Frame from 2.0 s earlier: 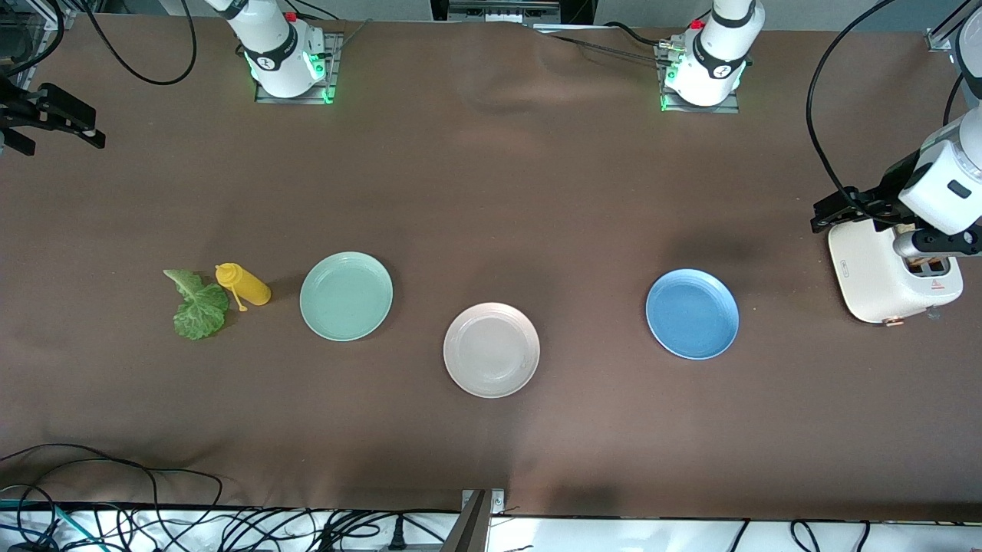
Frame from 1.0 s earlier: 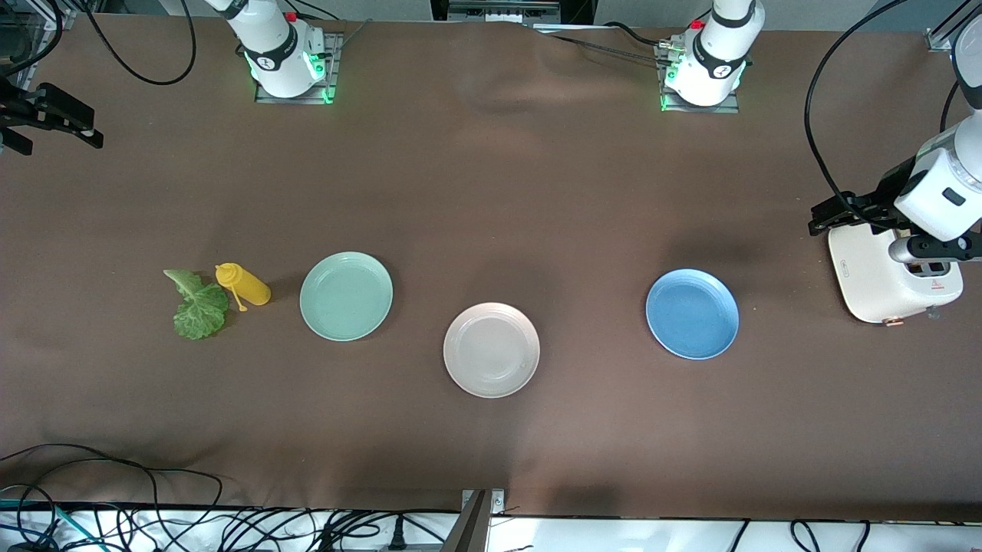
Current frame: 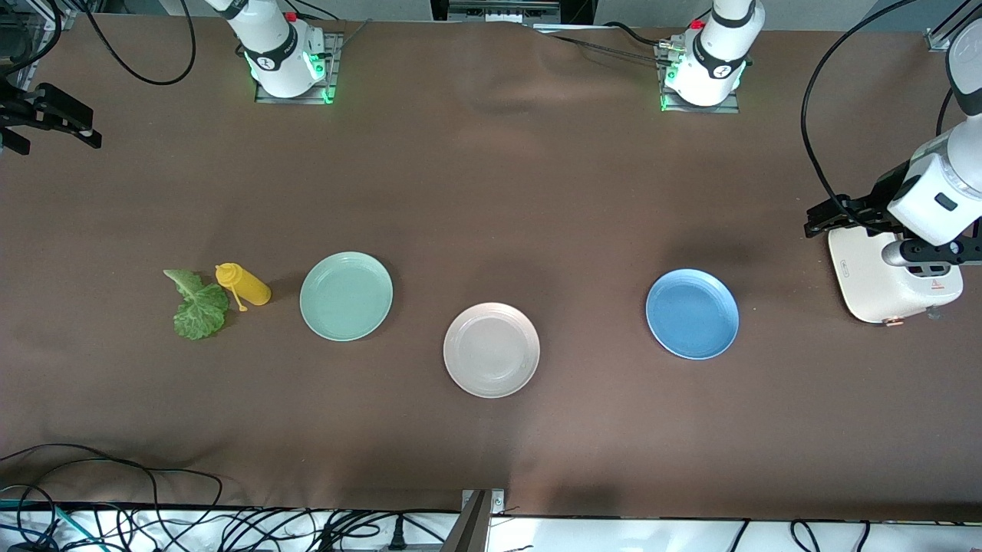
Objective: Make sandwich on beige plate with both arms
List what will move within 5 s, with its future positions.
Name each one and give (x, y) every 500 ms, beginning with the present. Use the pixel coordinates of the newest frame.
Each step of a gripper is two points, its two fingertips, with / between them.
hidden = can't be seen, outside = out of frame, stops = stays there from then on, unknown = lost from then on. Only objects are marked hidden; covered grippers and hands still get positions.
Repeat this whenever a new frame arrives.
robot's left gripper: (808, 231)/(865, 231) (807, 232)/(864, 231) (809, 233)/(865, 232) (820, 233)/(877, 233) (843, 234)/(899, 232) (886, 235)/(940, 230) (899, 237)/(952, 237) (902, 233)/(953, 233) (902, 231)/(951, 231) (904, 223)/(921, 223) (924, 224)/(931, 224)

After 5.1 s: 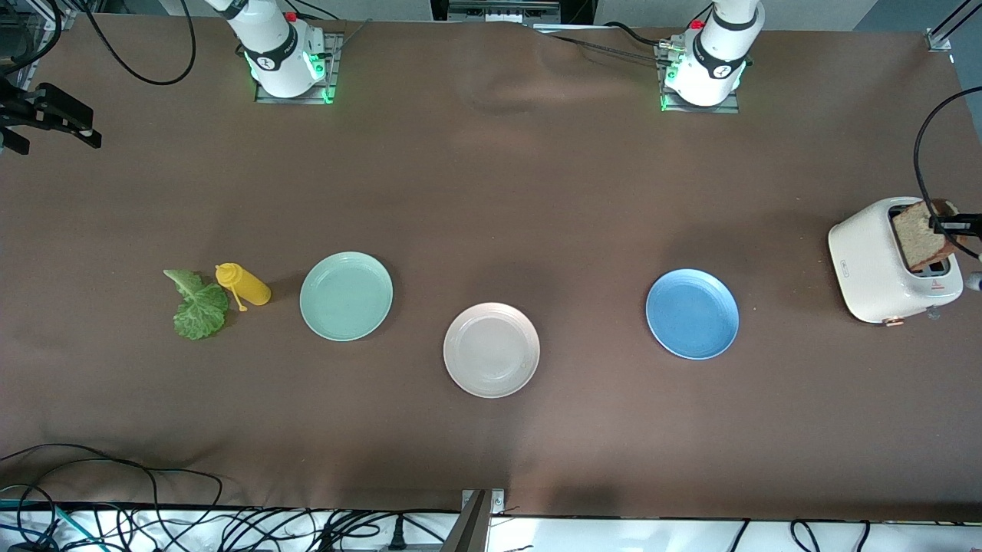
slice of bread: (921, 238) (901, 246) (778, 276) (643, 316) (565, 339) (535, 349) (505, 358) (488, 362) (485, 359) (486, 360) (491, 351)
robot's left gripper: (932, 223)/(939, 223) (918, 225)/(924, 225) (765, 242)/(770, 240) (620, 291)/(624, 288) (543, 342)/(546, 339) (496, 347)/(498, 344) (486, 348)/(487, 344) (473, 348)/(475, 344) (473, 346)/(474, 343) (475, 349)/(478, 343) (471, 338)/(486, 314)
robot's right gripper: (29, 148)/(96, 142) (29, 148)/(96, 142) (29, 147)/(96, 142) (28, 147)/(96, 142) (29, 146)/(96, 141) (30, 145)/(97, 140) (32, 143)/(98, 138) (37, 143)/(103, 137) (62, 151)/(127, 142) (80, 157)/(143, 147) (83, 160)/(146, 150)

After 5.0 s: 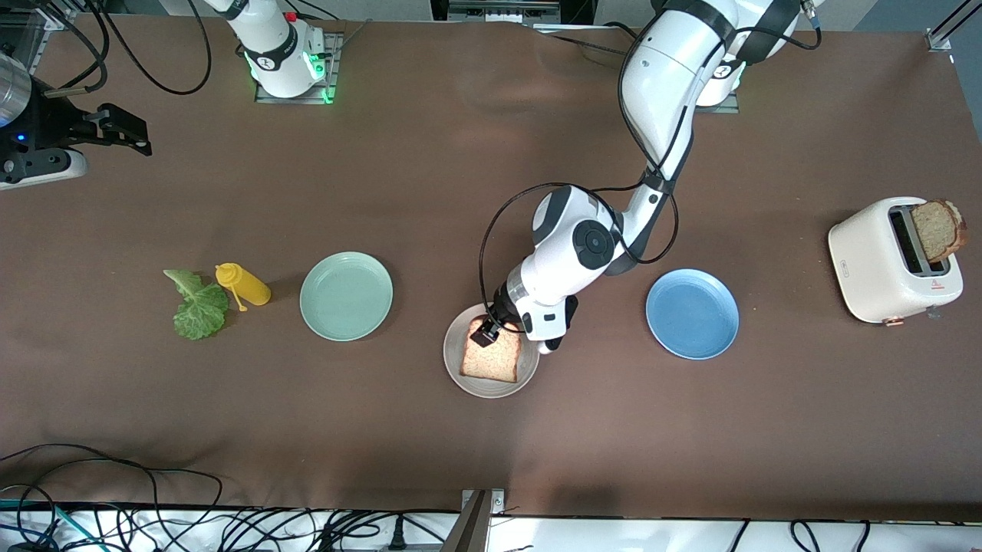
green lettuce leaf: (198, 307) (198, 307) (198, 307) (198, 307) (198, 307) (198, 307) (198, 307) (198, 307) (199, 307) (196, 310) (171, 308)
robot's left gripper: (471, 338)/(485, 314) (479, 313)/(499, 285) (536, 314)/(561, 286) (635, 325)/(670, 297) (701, 313)/(744, 289) (732, 305)/(777, 283) (755, 297)/(803, 279) (785, 269)/(836, 256) (811, 261)/(863, 249) stops
robot's right gripper: (83, 160)/(146, 150) (84, 160)/(146, 150) (86, 163)/(148, 152) (85, 193)/(146, 182) (64, 239)/(120, 224) (66, 263)/(120, 249) (106, 295)/(153, 281) (156, 286)/(194, 272) (165, 290)/(201, 275) (186, 292)/(204, 284) (167, 280)/(170, 278)

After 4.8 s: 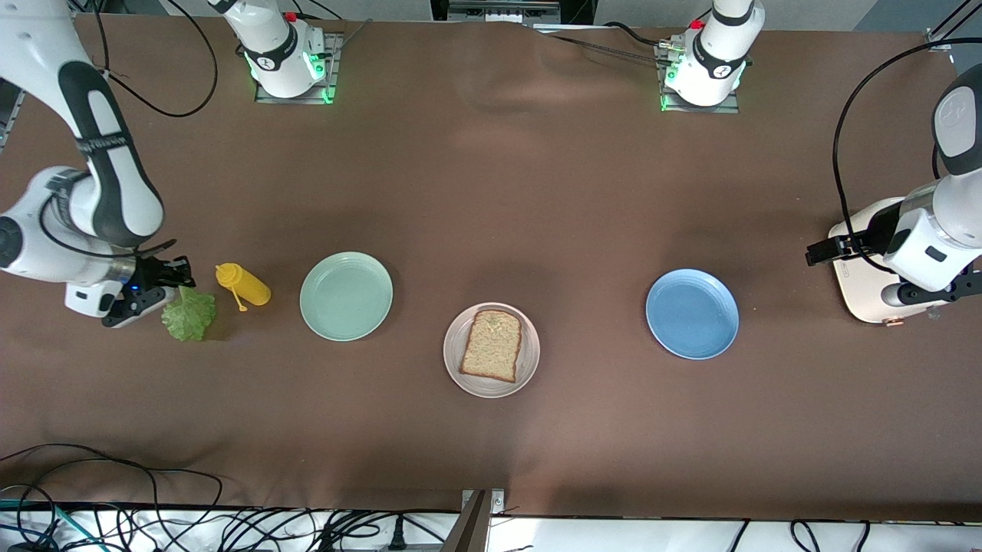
green lettuce leaf: (189, 313) (151, 302) (239, 291) (337, 288) (423, 314) (463, 342) (484, 348) stops
robot's right gripper: (186, 285)/(188, 283) (143, 269)/(145, 267) (215, 252)/(217, 251) (336, 254)/(339, 253) (430, 273)/(432, 273) (478, 317)/(480, 317) (494, 324)/(497, 324) (504, 323)/(506, 323) (493, 328)/(512, 327) (455, 326)/(498, 323) (394, 311)/(440, 298)

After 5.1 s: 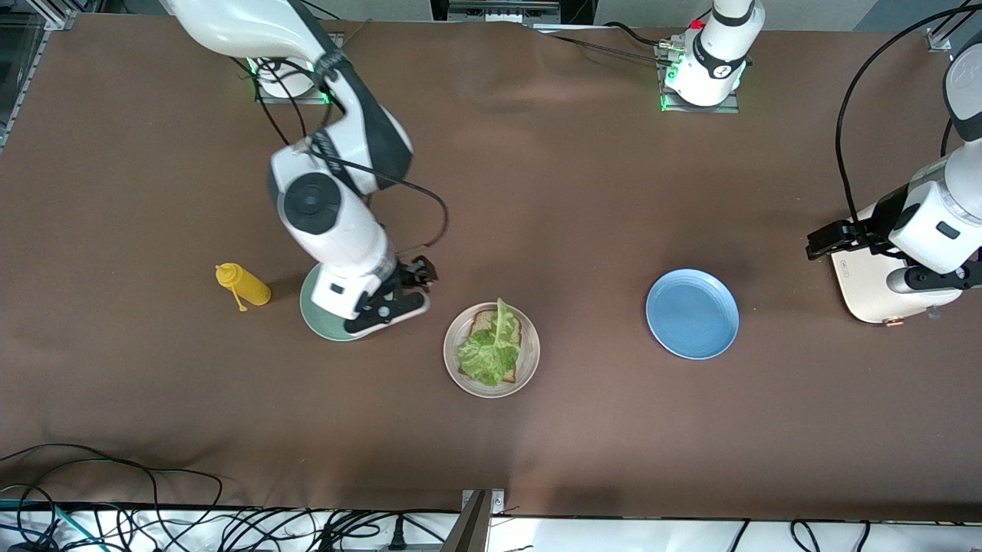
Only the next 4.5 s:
robot's right gripper: (378, 308)/(424, 291) (300, 280)/(338, 245) (213, 251)/(234, 205) (176, 251)/(179, 204) (209, 264)/(201, 222) (227, 279)/(220, 240) (221, 291)/(217, 251) (210, 300)/(211, 259) (251, 314)/(252, 274) (270, 314)/(271, 289)

